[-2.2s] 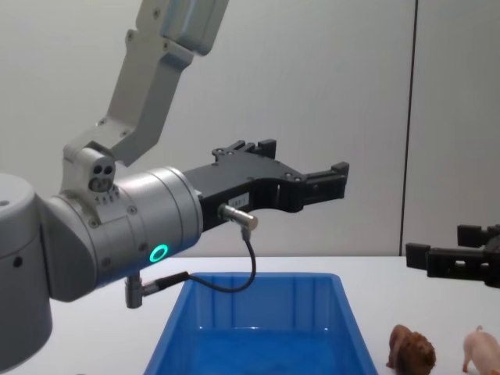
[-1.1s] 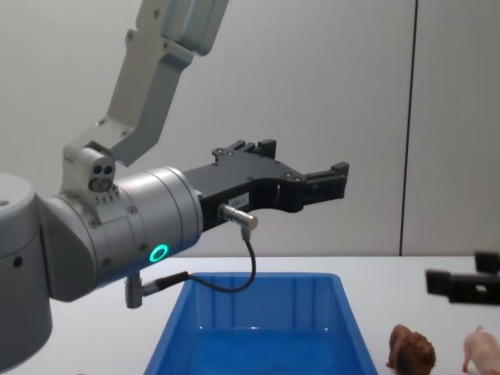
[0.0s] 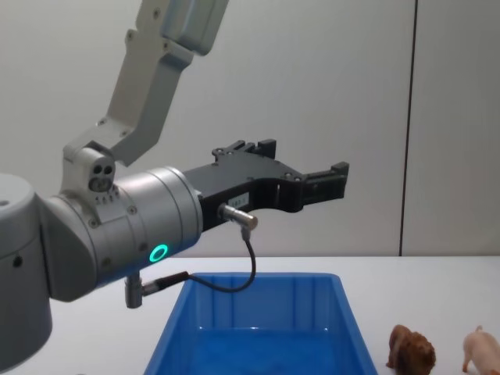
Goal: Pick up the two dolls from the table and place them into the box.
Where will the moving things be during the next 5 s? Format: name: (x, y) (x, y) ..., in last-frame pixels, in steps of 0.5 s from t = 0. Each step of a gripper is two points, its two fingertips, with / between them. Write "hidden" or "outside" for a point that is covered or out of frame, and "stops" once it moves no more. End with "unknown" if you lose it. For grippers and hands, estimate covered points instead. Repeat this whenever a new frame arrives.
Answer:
pink toy pig: (488, 358) (488, 358) (488, 358) (481, 344) (462, 310) (417, 242) (357, 257) (299, 325) (269, 372) stops
right gripper: outside outside outside outside (456, 339)/(475, 326) (411, 269)/(431, 257) (352, 274)/(377, 261) (304, 305)/(336, 286) (311, 306)/(349, 282) (362, 297)/(404, 270) (385, 338)/(426, 309)

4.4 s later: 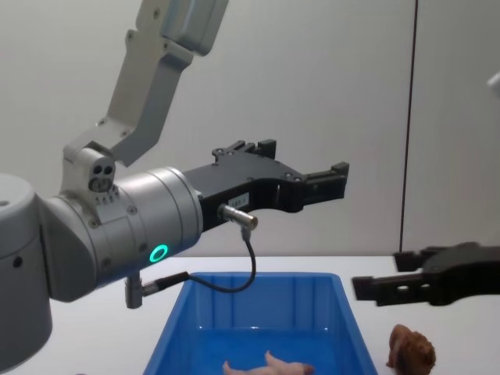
pink toy pig: (269, 372) (269, 372) (269, 372) (269, 372) (269, 372) (269, 372) (262, 372) (250, 373) (238, 373) stops
brown toy lion: (411, 353) (411, 353) (411, 353) (410, 347) (399, 314) (357, 272) (331, 278) (328, 310) (324, 342) (323, 348) (323, 348)
left gripper: (269, 152)/(341, 180) (269, 152)/(341, 180) (269, 152)/(341, 180) (269, 152)/(341, 180) (269, 152)/(341, 180) (269, 152)/(341, 180) (269, 152)/(341, 180) (269, 152)/(341, 180) (269, 152)/(341, 180) (251, 159)/(323, 188) (190, 203)/(264, 232)
right gripper: (358, 288)/(399, 262) (380, 329)/(421, 301) (402, 370)/(444, 341) (406, 360)/(431, 340) (395, 324)/(414, 307) (355, 280)/(373, 264) (344, 269)/(366, 251) (363, 275)/(391, 254) (381, 281)/(415, 256) (402, 280)/(438, 254) (410, 279)/(445, 253)

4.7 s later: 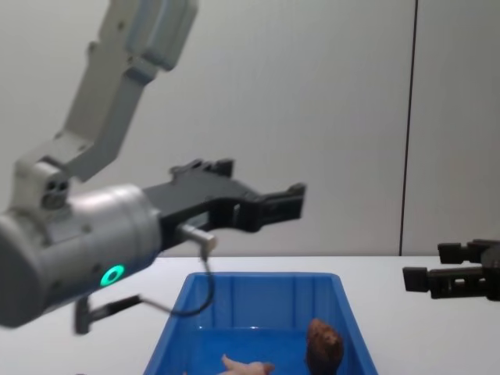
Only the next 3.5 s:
round blue toy: (80, 373) (80, 373) (80, 373) (80, 373) (80, 373) (80, 373) (82, 373) (105, 324)
left gripper: (226, 172)/(298, 201) (166, 223)/(240, 252) (107, 274)/(182, 303) (58, 321)/(134, 348) (51, 349)/(126, 365) (54, 371)/(125, 373) (69, 373)/(106, 373) (92, 316)/(121, 324)

